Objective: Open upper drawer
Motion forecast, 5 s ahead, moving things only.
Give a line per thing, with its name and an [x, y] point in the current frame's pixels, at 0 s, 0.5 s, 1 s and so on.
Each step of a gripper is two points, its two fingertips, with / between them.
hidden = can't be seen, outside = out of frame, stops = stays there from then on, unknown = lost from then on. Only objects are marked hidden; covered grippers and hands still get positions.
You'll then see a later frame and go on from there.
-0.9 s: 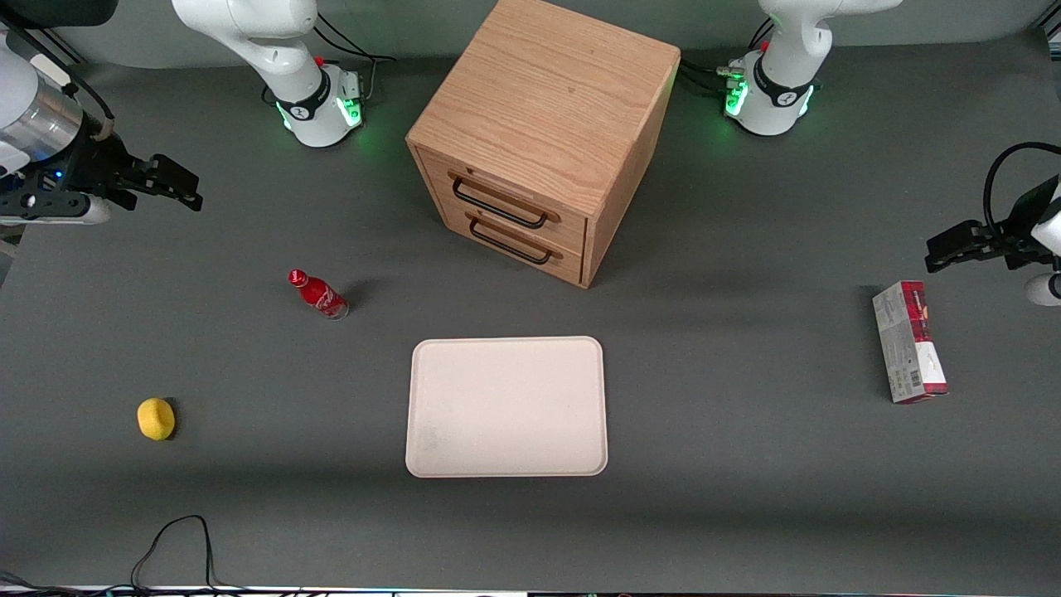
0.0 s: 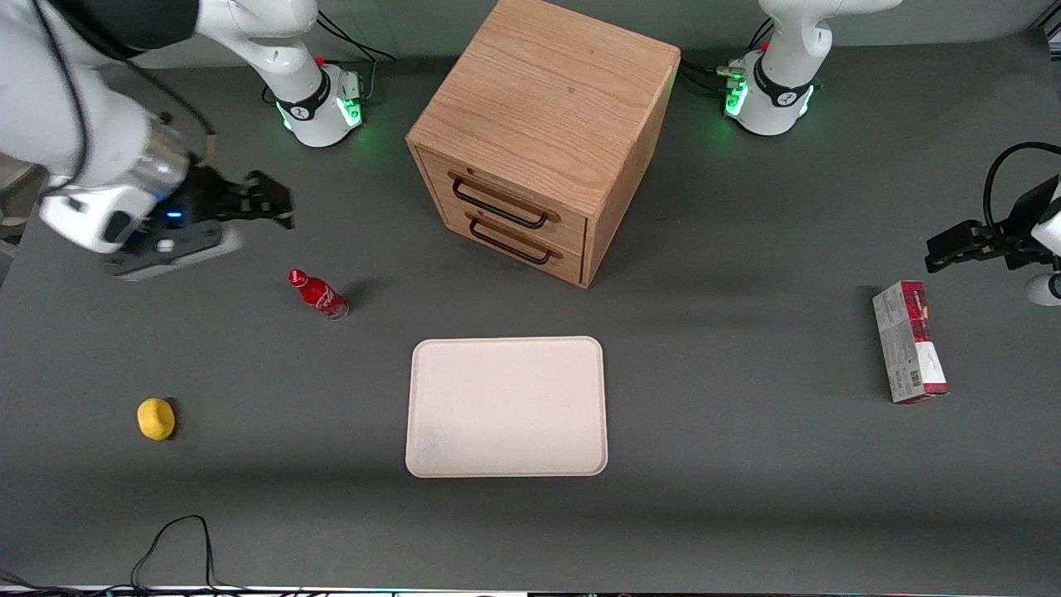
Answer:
upper wooden drawer with black handle: [534, 149] [534, 149] [534, 149] [534, 149] [534, 149] [534, 149] [511, 186] [487, 226] [472, 250] stops
left gripper: [292, 226]/[288, 199] [411, 168]/[393, 151] [467, 179]/[445, 162] [507, 190]/[483, 173] [507, 197]/[489, 183] [504, 199]/[492, 189] [464, 234]/[449, 224] [421, 272]/[403, 261] [359, 286]/[341, 273] [267, 263]/[257, 245] [189, 244]/[184, 221]

